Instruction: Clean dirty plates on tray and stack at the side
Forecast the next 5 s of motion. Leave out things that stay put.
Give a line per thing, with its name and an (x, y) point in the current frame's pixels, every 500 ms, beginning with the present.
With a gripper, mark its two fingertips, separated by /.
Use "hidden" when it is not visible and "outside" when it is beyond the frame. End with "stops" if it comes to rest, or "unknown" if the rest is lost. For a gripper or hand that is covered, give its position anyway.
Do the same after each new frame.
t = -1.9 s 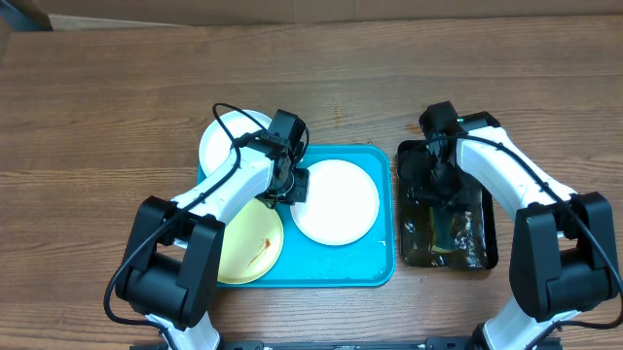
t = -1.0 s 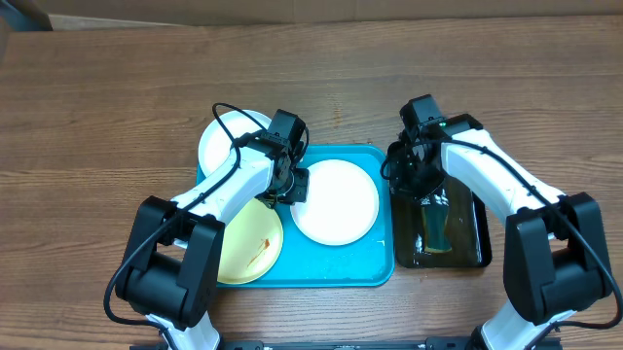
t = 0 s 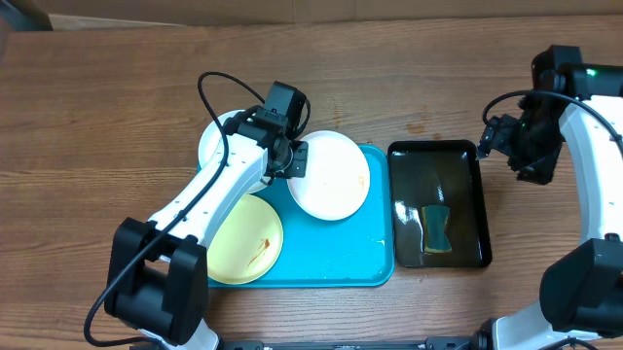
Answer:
pinkish-white plate: (328, 175) (330, 157) (371, 142) (413, 127) (432, 119) (436, 124) (442, 123) (435, 122) (430, 121) (376, 149) (338, 178)
robot's left gripper: (288, 166)/(288, 166) (288, 149)/(288, 149) (309, 124)/(309, 124) (366, 113)/(366, 113) (387, 101)/(387, 101) (405, 107)/(405, 107) (419, 108)/(420, 108) (415, 104)/(415, 104) (412, 104)/(412, 104) (346, 122)/(346, 122) (298, 160)/(298, 160)
robot's right gripper: (478, 159)/(516, 177) (479, 158)/(528, 180) (481, 151)/(530, 173) (481, 145)/(529, 167) stops

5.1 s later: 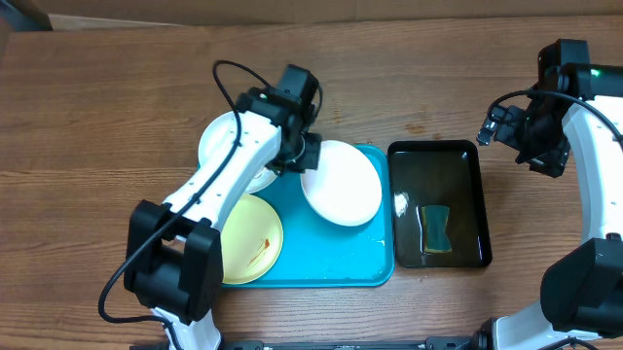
robot's left gripper: (302, 165)/(302, 165) (298, 181)/(316, 181) (272, 176)/(294, 175) (212, 177)/(260, 163) (211, 176)/(259, 163) (211, 176)/(259, 163) (211, 176)/(259, 163) (211, 176)/(259, 163) (204, 193)/(253, 183) (189, 229)/(240, 214) (173, 244)/(210, 224)
robot's right gripper: (481, 145)/(530, 167) (481, 145)/(530, 167) (482, 128)/(529, 150) (436, 180)/(475, 195) (417, 221)/(457, 231) (427, 222)/(443, 227) (426, 246)/(449, 251) (407, 222)/(453, 233) (410, 214)/(456, 225) (404, 187)/(447, 197) (400, 170)/(442, 180)

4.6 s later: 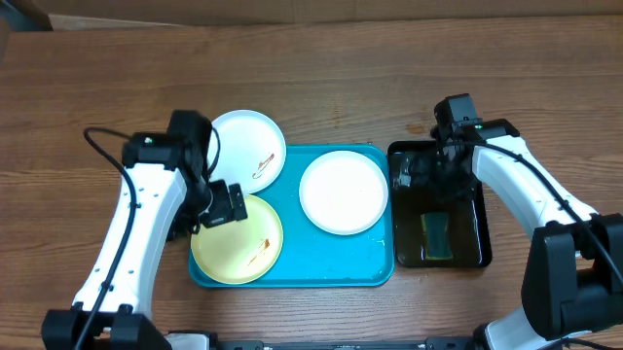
yellow-green plate: (237, 239) (241, 239) (245, 239) (248, 238) (255, 238) (261, 238) (268, 238) stops
robot's left gripper: (187, 237)/(237, 221) (180, 241)/(207, 227) (189, 253)/(211, 243) (207, 257)/(227, 247) (227, 268)/(255, 258) (217, 218)/(237, 214) (224, 237)/(238, 234) (227, 250)/(243, 246) (218, 208)/(262, 201) (291, 165)/(312, 167) (299, 175)/(318, 176)

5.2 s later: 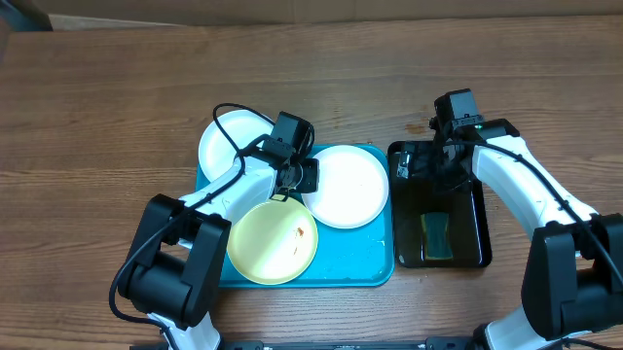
pinkish-white plate: (345, 187) (351, 157) (236, 115) (146, 132) (110, 173) stops
yellow-green plate: (272, 239) (272, 239) (272, 239) (272, 239) (272, 239) (272, 239) (272, 239) (275, 238) (298, 230) (319, 224) (319, 224)
robot's left gripper: (304, 178)/(311, 179) (311, 143)/(311, 143) (220, 105)/(221, 105) (83, 167)/(83, 167) (85, 208)/(93, 194) (132, 200)/(153, 178) (215, 240)/(243, 232) (227, 257)/(252, 250) (269, 246)/(288, 240) (268, 222)/(292, 217) (270, 215)/(294, 215)

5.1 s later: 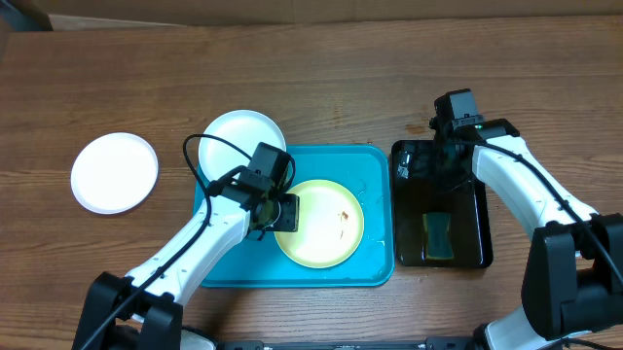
yellow-green plate: (319, 224) (319, 224) (319, 224) (316, 222) (314, 220) (315, 214) stops
robot's left gripper: (271, 217)/(294, 217) (270, 224)/(287, 225) (275, 221)/(286, 220) (285, 227)/(293, 225) (272, 219)/(277, 218) stops
robot's right gripper: (400, 170)/(442, 180) (400, 170)/(442, 180) (400, 170)/(442, 180) (400, 170)/(442, 180) (403, 203)/(441, 214) (421, 222)/(460, 234) (426, 222)/(450, 229) (430, 245)/(448, 251) (410, 233)/(454, 246) (417, 233)/(446, 240) (434, 235)/(434, 235)

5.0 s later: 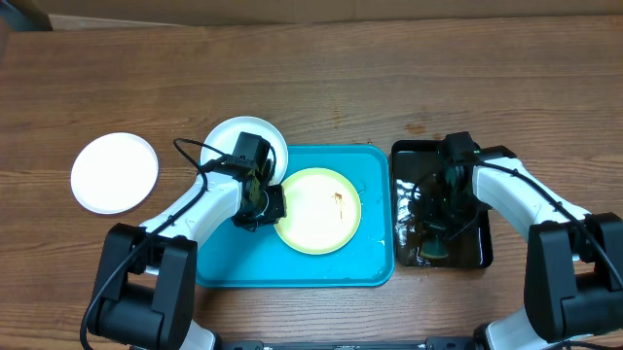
green and yellow sponge: (434, 238) (446, 220) (449, 218) (444, 201) (344, 193) hidden hidden hidden hidden hidden hidden
robot's right gripper: (434, 235)/(434, 235) (445, 213)/(446, 213) (447, 212)/(448, 212) (439, 191)/(439, 191) (339, 180)/(340, 180) (320, 176)/(320, 176) (321, 162)/(322, 162) (338, 176)/(339, 176) (334, 191)/(334, 191) (317, 203)/(345, 198) (330, 207)/(335, 205)

